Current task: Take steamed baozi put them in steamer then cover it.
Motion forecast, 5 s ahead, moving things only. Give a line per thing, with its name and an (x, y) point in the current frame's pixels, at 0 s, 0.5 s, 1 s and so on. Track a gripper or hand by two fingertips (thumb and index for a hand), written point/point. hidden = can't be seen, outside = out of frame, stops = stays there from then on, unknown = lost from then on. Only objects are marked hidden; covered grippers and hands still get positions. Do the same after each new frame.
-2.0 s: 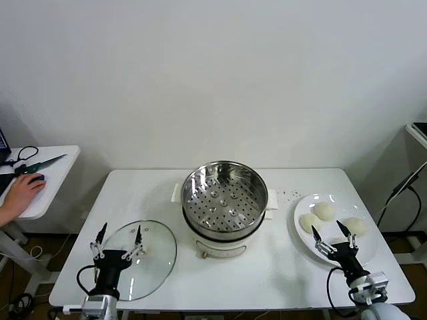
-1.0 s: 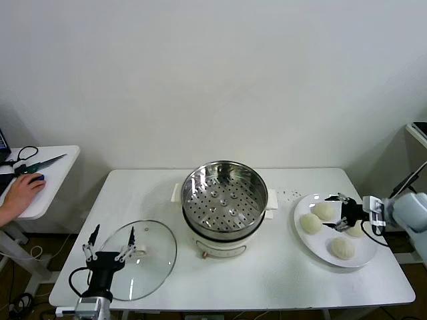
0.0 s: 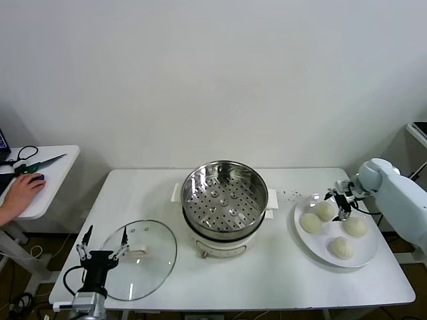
white baozi: (324, 211) (323, 211) (309, 191) (295, 171) (265, 159) (227, 169) (220, 184) stops
human hand: (15, 180)/(41, 174) (15, 180)/(41, 174) (15, 180)/(38, 173) (15, 179)/(35, 172) stops
robot's left gripper: (92, 225)/(125, 226) (92, 226)/(125, 227) (91, 228)/(123, 229) (92, 227)/(125, 229) (96, 228)/(128, 230) (95, 225)/(128, 227) (96, 228)/(128, 230) (95, 230)/(128, 232) (96, 230)/(129, 232) (98, 230)/(131, 232) (97, 234)/(129, 236)
robot's right gripper: (325, 203)/(333, 224) (323, 205)/(330, 223) (324, 203)/(330, 218) (302, 168)/(313, 182) (246, 154)/(263, 162) (215, 173)/(233, 176) (212, 185)/(231, 186) (213, 184)/(237, 185) (230, 164)/(253, 172) (286, 161)/(298, 183) (311, 193)/(318, 215)

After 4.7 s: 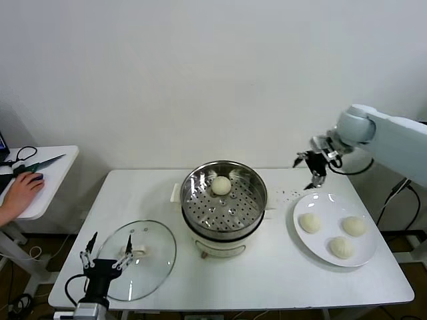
white baozi: (310, 223) (310, 223) (310, 223) (310, 223) (308, 220) (302, 194) (270, 188) (232, 188) (208, 191) (206, 199) (204, 203)
robot's left gripper: (97, 231)/(130, 234) (96, 235)/(129, 237) (96, 238)/(129, 240) (97, 238)/(130, 241) (97, 240)/(130, 242) (99, 240)/(132, 243) (106, 239)/(138, 242) (105, 236)/(138, 240) (103, 235)/(137, 239) (103, 235)/(137, 239) (105, 231)/(139, 236)
robot's right gripper: (301, 174)/(310, 197) (313, 204)/(320, 227) (312, 213)/(318, 235) (310, 215)/(316, 236) (310, 213)/(315, 231) (303, 184)/(307, 202) (261, 153)/(264, 172) (219, 169)/(223, 188) (204, 191)/(210, 210) (203, 194)/(210, 216) (216, 181)/(223, 203)

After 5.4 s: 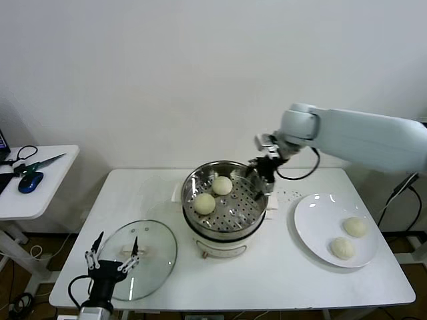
white baozi: (342, 248) (342, 248) (342, 248) (340, 242) (338, 235) (336, 229) (292, 206) (248, 183) (229, 214) (222, 223) (222, 223)
robot's left gripper: (104, 231)/(137, 236) (103, 231)/(136, 235) (100, 235)/(134, 238) (100, 236)/(133, 240) (102, 236)/(134, 240) (103, 235)/(136, 240) (107, 236)/(139, 241) (105, 240)/(137, 245) stops
robot's right gripper: (256, 180)/(264, 203) (317, 204)/(326, 229) (344, 232)/(355, 257) (341, 238)/(352, 262) (337, 239)/(346, 259) (328, 219)/(340, 237) (284, 170)/(303, 181) (237, 187)/(258, 191) (218, 221)/(239, 221) (210, 227)/(237, 226) (218, 203)/(245, 206)

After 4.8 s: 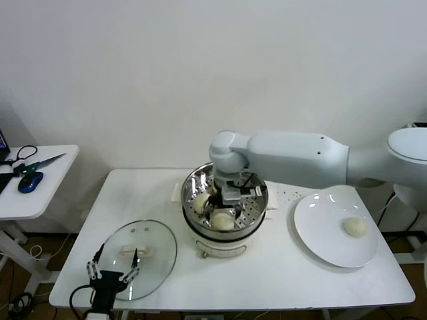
white baozi: (355, 227) (355, 227) (355, 227) (355, 227) (355, 227) (354, 227) (346, 216) (324, 189) (289, 161) (257, 176) (243, 190)
robot's left gripper: (104, 243)/(136, 247) (105, 239)/(137, 244) (106, 237)/(138, 242) (103, 240)/(135, 245) (104, 242)/(136, 247) (104, 243)/(136, 248) (103, 243)/(134, 248) (110, 241)/(142, 248) (116, 235)/(147, 242) (115, 233)/(147, 239) (113, 233)/(144, 239)
robot's right gripper: (211, 219)/(238, 219) (247, 174)/(270, 188) (317, 178)/(329, 200) (350, 207)/(360, 230) (358, 218)/(367, 240) (354, 218)/(362, 240) (355, 220)/(362, 238) (340, 194)/(346, 212) (288, 156)/(292, 174) (252, 169)/(256, 187) (241, 185)/(246, 203)

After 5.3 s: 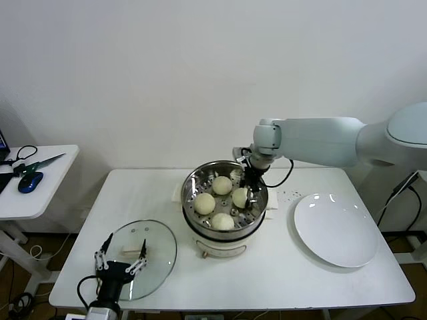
robot's left gripper: (113, 233)/(145, 238) (113, 231)/(145, 236) (110, 230)/(142, 236) (104, 229)/(136, 235) (101, 224)/(133, 232) (103, 222)/(125, 238) (120, 235)/(127, 254) (130, 239)/(135, 256) (134, 235)/(139, 251) (132, 230)/(138, 245) (134, 232)/(137, 241)
robot's right gripper: (242, 190)/(247, 208) (242, 188)/(249, 209) (240, 168)/(244, 191) (253, 143)/(244, 167) (279, 145)/(262, 163) (311, 165)/(289, 176) (323, 187)/(301, 194) (325, 198)/(302, 205) (326, 203)/(303, 210) (324, 206)/(301, 214) (322, 210)/(300, 217)

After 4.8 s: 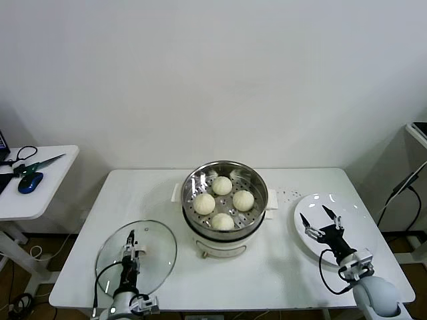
round glass lid: (136, 260) (134, 259) (133, 243) (133, 223) (143, 204) (187, 192) (221, 193) (225, 195) stops
robot's left gripper: (133, 230)/(138, 242) (135, 235)/(136, 237) (125, 228)/(126, 230) (107, 208)/(108, 209) (141, 178)/(141, 180) (188, 166)/(188, 167) (220, 166)/(220, 168) (225, 169)/(226, 170) (227, 171)/(227, 173) stops
robot's right gripper: (323, 209)/(300, 217) (321, 210)/(299, 217) (323, 208)/(300, 216) (324, 205)/(302, 213) (324, 203)/(302, 211) (331, 204)/(309, 212) stops

